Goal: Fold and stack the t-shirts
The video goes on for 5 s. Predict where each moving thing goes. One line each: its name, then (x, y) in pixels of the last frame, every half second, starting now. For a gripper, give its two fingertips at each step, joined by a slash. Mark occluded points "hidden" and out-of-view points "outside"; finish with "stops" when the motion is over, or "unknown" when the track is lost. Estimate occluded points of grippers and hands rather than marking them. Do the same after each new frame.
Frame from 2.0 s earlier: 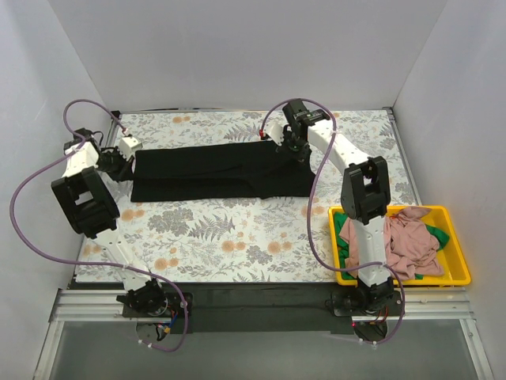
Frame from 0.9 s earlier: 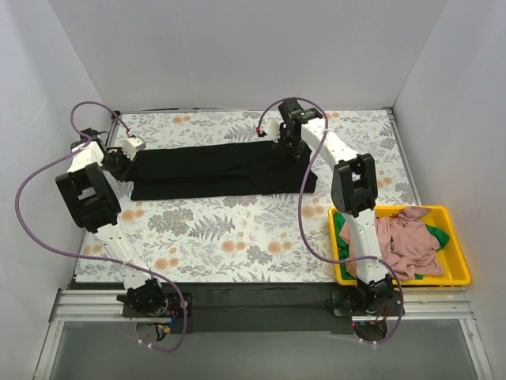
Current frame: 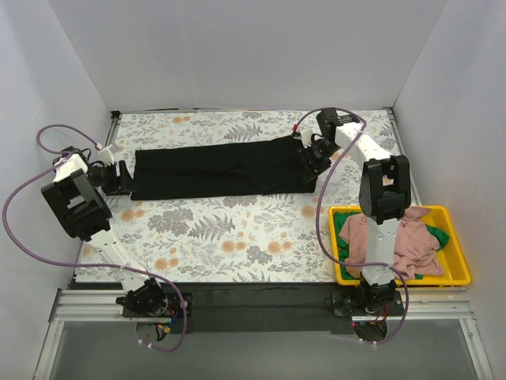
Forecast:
robot's left gripper: (130, 192)/(140, 189) (132, 190)/(141, 187) (136, 190)/(140, 188) (129, 162)/(136, 163) (141, 157)/(151, 163) (142, 160)/(152, 166) (141, 158)/(152, 166) (143, 159)/(152, 167) (142, 157)/(150, 166) (141, 164)/(146, 171) (145, 173)/(145, 174)
robot's right gripper: (303, 183)/(310, 179) (302, 187)/(310, 184) (303, 189)/(310, 186) (304, 190)/(309, 188) (298, 169)/(306, 163) (293, 168)/(302, 162) (291, 163)/(297, 160) (293, 165)/(293, 165) (293, 162)/(293, 162) stops

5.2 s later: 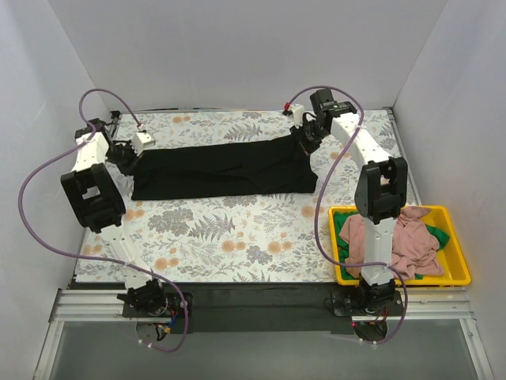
robot's left gripper: (143, 173)/(144, 174) (139, 197)/(140, 198) (130, 180)/(130, 181) (135, 186)/(135, 187) (133, 211)/(134, 212) (129, 185)/(130, 186) (135, 182)/(136, 183) (139, 181)/(140, 181) (141, 182)/(141, 182) (136, 181)/(144, 187) (140, 188)/(149, 190)
robot's right gripper: (295, 158)/(295, 158) (302, 180)/(302, 180) (299, 161)/(299, 161) (301, 170)/(301, 170) (308, 184)/(308, 184) (304, 164)/(304, 164) (303, 165)/(303, 165) (303, 166)/(303, 166) (301, 164)/(301, 164) (296, 164)/(302, 160) (313, 171)/(319, 168)

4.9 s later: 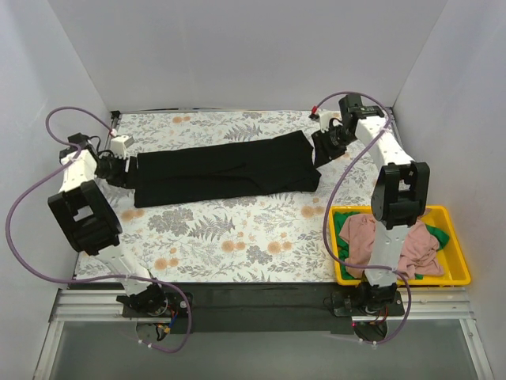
robot's left gripper: (134, 183)/(144, 185) (147, 201)/(157, 201) (150, 204)/(157, 204) (148, 205)/(150, 205) (160, 180)/(169, 185) (250, 173)/(251, 186) (264, 180)/(263, 193) (266, 181)/(265, 194) (268, 179)/(267, 192) (272, 184)/(270, 194) (272, 190)/(270, 195)
robot's right gripper: (314, 167)/(320, 163) (308, 188)/(314, 185) (311, 188)/(311, 188) (317, 181)/(317, 181) (311, 187)/(316, 184) (307, 167)/(312, 166) (305, 174)/(313, 173) (308, 173)/(309, 173) (307, 169)/(307, 169) stops

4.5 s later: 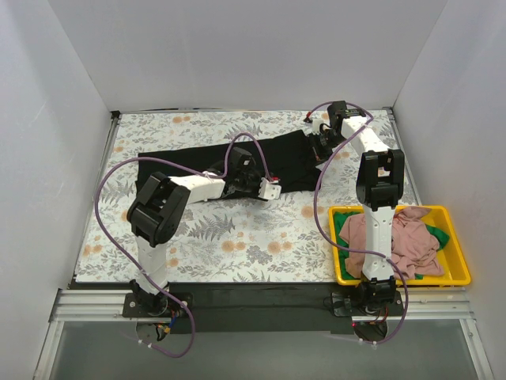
robot's left gripper: (271, 183)/(269, 193) (272, 190)/(270, 195) (272, 187)/(271, 189) (272, 184)/(271, 189) (273, 183)/(272, 188) (273, 175)/(273, 176) (264, 154)/(264, 156) (257, 146)/(258, 147) (253, 152)/(254, 154) (221, 134)/(229, 141) (177, 168)/(185, 170)
robot's right gripper: (307, 168)/(307, 168) (306, 168)/(306, 168) (306, 166)/(306, 166) (305, 165)/(305, 165) (304, 165)/(304, 165) (302, 159)/(302, 159) (295, 143)/(295, 143) (288, 131)/(288, 131) (284, 135)/(284, 135) (289, 145)/(297, 141) (288, 168)/(291, 166)

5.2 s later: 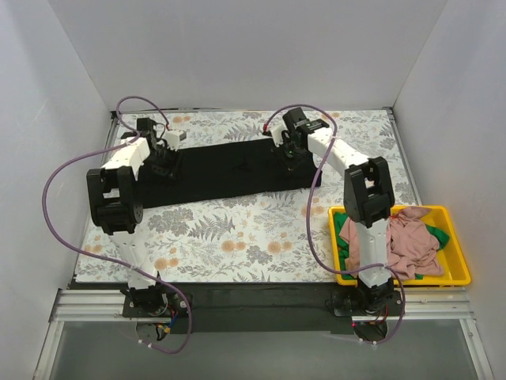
black t-shirt: (228, 171) (232, 171) (243, 187) (249, 198) (249, 199) (245, 194) (241, 188) (240, 186) (240, 186) (245, 188) (245, 188)
robot's left gripper: (174, 177)/(182, 180) (179, 196)/(183, 200) (231, 230)/(232, 235) (269, 231)/(271, 237) (222, 166)/(222, 167) (202, 171)/(203, 172) (201, 192)/(201, 192) (203, 215)/(204, 215) (209, 249)/(209, 250) (219, 254)/(221, 258) (215, 251)/(214, 264)
robot's right gripper: (284, 173)/(286, 171) (289, 167)/(290, 165) (305, 135)/(309, 133) (301, 129)/(304, 127) (281, 164)/(281, 164) (273, 160)/(273, 160) (254, 149)/(254, 149) (252, 141)/(252, 141) (267, 225)/(267, 225) (279, 231)/(279, 231) (281, 251)/(280, 242)

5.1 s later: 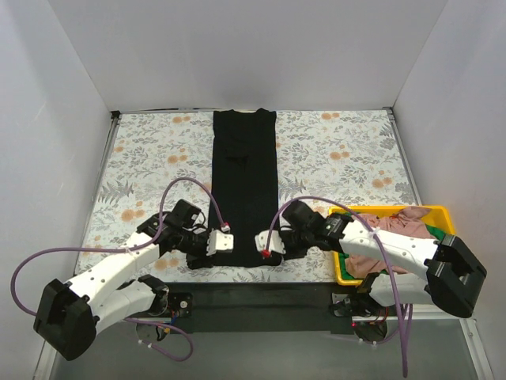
black t-shirt: (245, 188) (245, 188) (245, 189) (245, 185) (244, 171) (245, 166) (245, 162) stops
robot's left gripper: (214, 253)/(213, 266) (214, 258)/(211, 272) (218, 259)/(217, 262) (224, 249)/(223, 251) (226, 194)/(226, 196) (225, 165)/(225, 166) (225, 163)/(226, 165) (210, 145)/(215, 153) (225, 191)/(228, 200) (227, 201)/(231, 207) (214, 199)/(218, 204)
robot's right gripper: (282, 255)/(280, 246) (280, 265)/(276, 256) (273, 259)/(273, 259) (269, 249)/(269, 249) (267, 199)/(267, 199) (266, 163)/(266, 163) (266, 163)/(266, 163) (272, 150)/(273, 143) (270, 186)/(270, 185) (272, 198)/(272, 198) (276, 196)/(276, 193)

